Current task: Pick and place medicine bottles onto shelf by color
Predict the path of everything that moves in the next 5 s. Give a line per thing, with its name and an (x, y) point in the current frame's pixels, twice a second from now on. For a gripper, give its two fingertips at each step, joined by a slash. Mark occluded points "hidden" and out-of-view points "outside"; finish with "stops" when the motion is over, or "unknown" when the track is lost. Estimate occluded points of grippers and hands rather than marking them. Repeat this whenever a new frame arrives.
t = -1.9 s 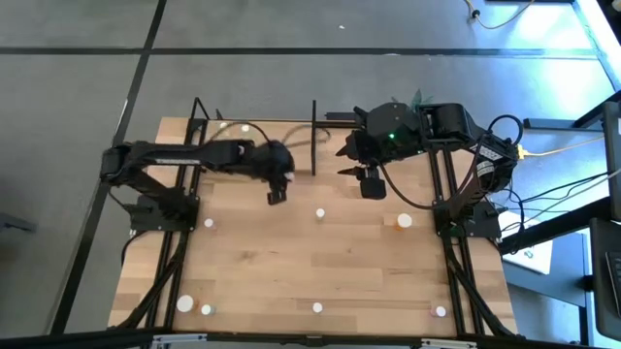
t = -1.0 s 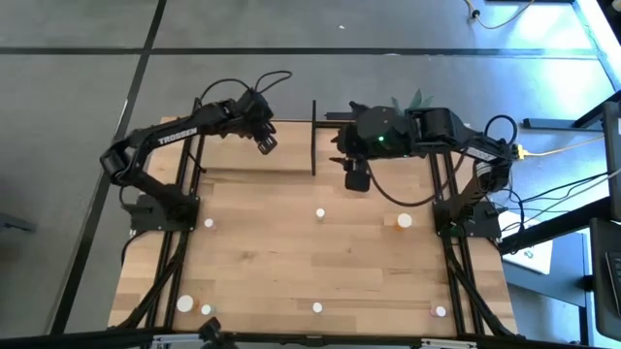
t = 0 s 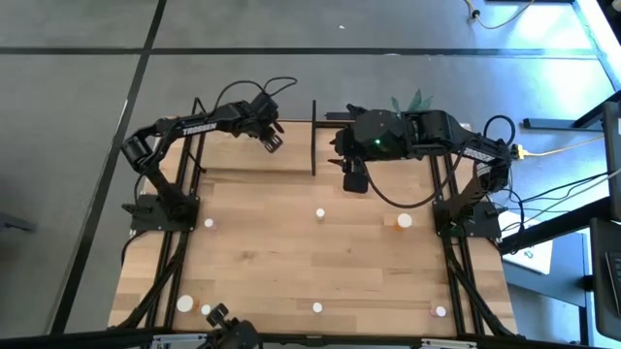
robot's left gripper: (266, 129)/(270, 133) (265, 128)/(269, 132) (265, 128)/(269, 132) (264, 128)/(270, 133) (266, 123)/(272, 129) (265, 119)/(271, 125) (274, 136)/(278, 145) (283, 170)/(285, 180) (288, 196)/(288, 208) stops
robot's right gripper: (329, 160)/(331, 144) (329, 160)/(331, 144) (329, 160)/(331, 144) (329, 160)/(331, 144) (329, 160)/(331, 144) (339, 155)/(342, 139) (371, 180)/(372, 165) (407, 196)/(405, 181) (420, 228)/(417, 213) (415, 232)/(414, 219) (413, 233)/(413, 220)

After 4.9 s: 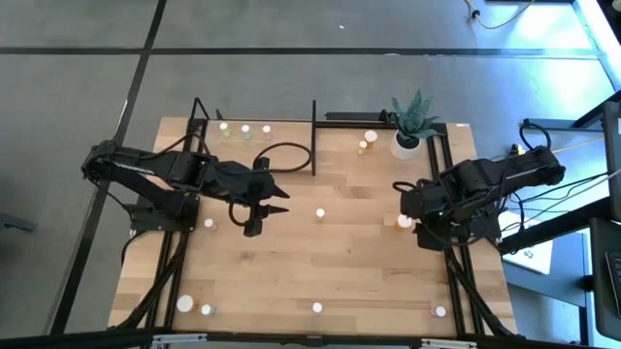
robot's right gripper: (414, 233)/(414, 220) (413, 233)/(411, 214) (407, 238)/(404, 217) stops

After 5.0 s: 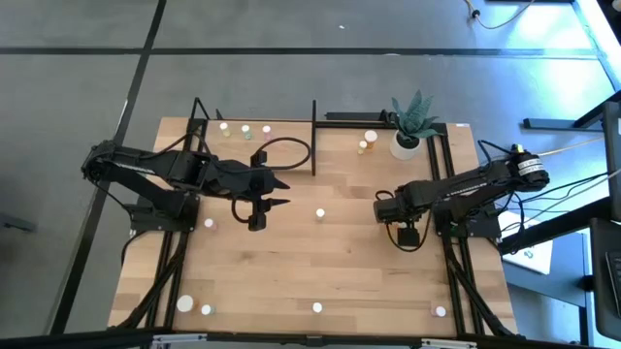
large orange bottle with white cap: (403, 222) hidden hidden (376, 218) (353, 217) hidden hidden hidden hidden hidden hidden
robot's left gripper: (289, 189)/(289, 200) (289, 189)/(289, 201) (288, 189)/(288, 201) (287, 190)/(287, 201) (287, 190)/(287, 201) (286, 197)/(286, 208) (282, 213)/(281, 224) (279, 222)/(277, 234) (276, 225)/(274, 237) (272, 224)/(270, 235) (271, 223)/(269, 235)
robot's right gripper: (404, 231)/(404, 212) (402, 228)/(402, 216) (401, 230)/(402, 218) (385, 225)/(387, 213) (361, 220)/(362, 206) (334, 228)/(334, 213) (326, 237)/(327, 223) (324, 241)/(324, 228) (314, 229)/(314, 215) (307, 205)/(310, 192) (308, 205)/(312, 193)

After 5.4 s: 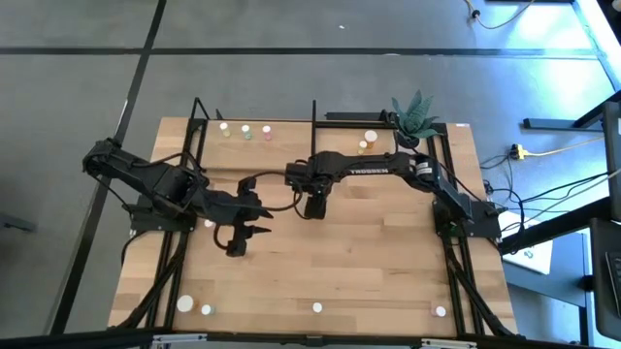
robot's left gripper: (272, 218)/(271, 230) (273, 214)/(272, 225) (273, 214)/(272, 225) (273, 214)/(272, 226) (273, 214)/(272, 225) (278, 211)/(279, 222) (289, 205)/(291, 214) (287, 207)/(289, 216) (284, 201)/(286, 210) (301, 199)/(301, 208) (317, 193)/(317, 202)
robot's right gripper: (316, 202)/(319, 191) (317, 207)/(318, 195) (315, 208)/(316, 194) (313, 207)/(314, 193) (313, 203)/(314, 188) (322, 192)/(323, 175) (345, 175)/(344, 156) (356, 170)/(353, 150) stops

